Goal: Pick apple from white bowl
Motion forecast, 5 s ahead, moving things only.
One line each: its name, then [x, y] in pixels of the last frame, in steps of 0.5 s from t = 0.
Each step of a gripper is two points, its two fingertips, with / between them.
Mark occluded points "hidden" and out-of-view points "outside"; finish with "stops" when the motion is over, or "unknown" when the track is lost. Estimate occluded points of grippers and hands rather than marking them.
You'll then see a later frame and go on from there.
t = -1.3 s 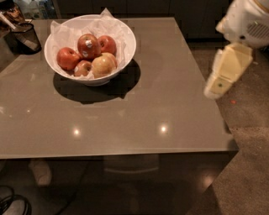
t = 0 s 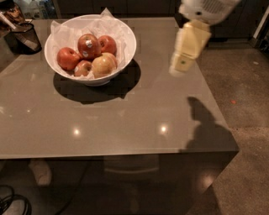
robot gripper with yellow fingers: [175, 74]/[181, 10] [152, 63]/[156, 3] [149, 61]/[153, 2] [140, 56]/[144, 1] [132, 50]/[134, 1] [125, 46]/[127, 0] [120, 45]/[123, 1] [113, 44]/[117, 1] [100, 40]/[106, 1] [89, 37]/[97, 3] [85, 38]/[93, 5]

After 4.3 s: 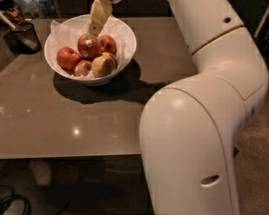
red apple with stickers: [89, 47] [89, 47] [89, 47] [89, 47] [89, 47] [89, 47] [89, 47] [89, 46] [89, 46] [88, 45] [87, 39]
robot gripper with yellow fingers: [91, 37]/[98, 2] [87, 38]/[95, 4] [81, 41]/[90, 9] [79, 44]/[88, 13] [78, 46]/[87, 15] [80, 51]/[89, 20] [84, 56]/[93, 27] [85, 55]/[91, 34] [85, 55]/[91, 37] [84, 53]/[90, 36] [82, 47]/[89, 30]

